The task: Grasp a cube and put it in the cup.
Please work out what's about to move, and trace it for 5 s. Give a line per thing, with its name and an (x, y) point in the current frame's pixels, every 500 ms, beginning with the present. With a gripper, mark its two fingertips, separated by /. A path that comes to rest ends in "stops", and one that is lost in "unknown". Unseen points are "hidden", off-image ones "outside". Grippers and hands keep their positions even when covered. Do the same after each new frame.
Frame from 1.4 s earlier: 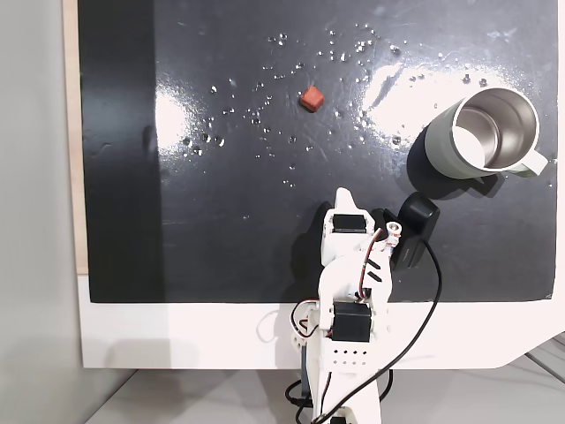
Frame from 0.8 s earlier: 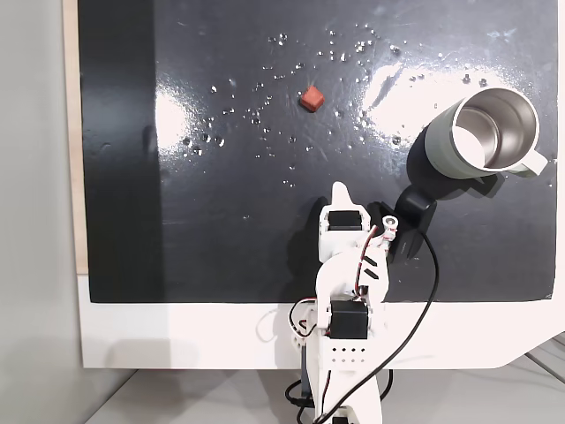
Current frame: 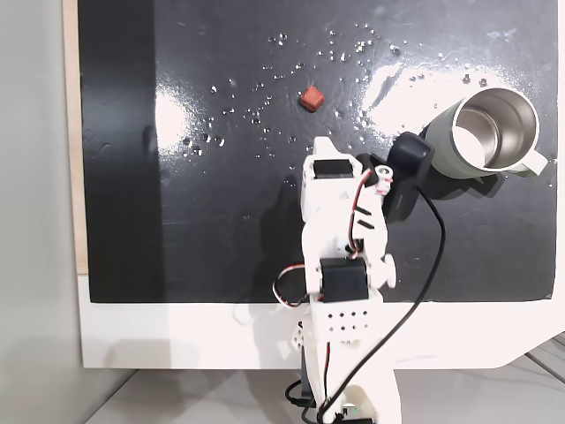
gripper: (322, 140)/(322, 140) (314, 108)/(314, 108) (304, 98)/(304, 98) (300, 102)/(300, 102) (319, 111)/(337, 77) (313, 107)/(332, 68) (302, 114)/(316, 77) (313, 119)/(327, 86) (313, 118)/(322, 96) (313, 115)/(317, 106) (312, 91)/(316, 82)

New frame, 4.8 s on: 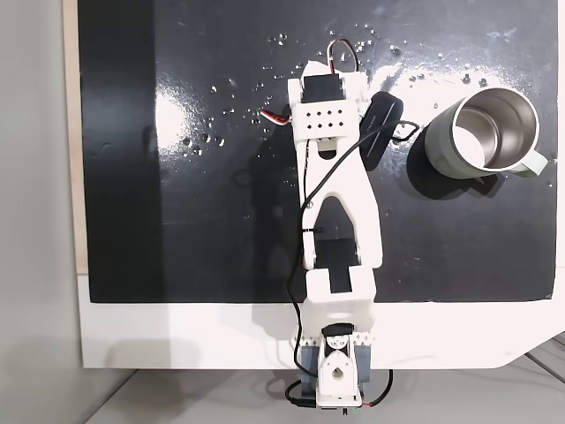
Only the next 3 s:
small red cube: hidden hidden (420, 106) (457, 128) (486, 150) (479, 156) (465, 159)
gripper: (312, 109)/(316, 101) (313, 76)/(317, 66) (372, 92)/(378, 84) (465, 137)/(472, 129) (490, 164)/(498, 157) (498, 177)/(530, 152) (494, 182)/(531, 154)

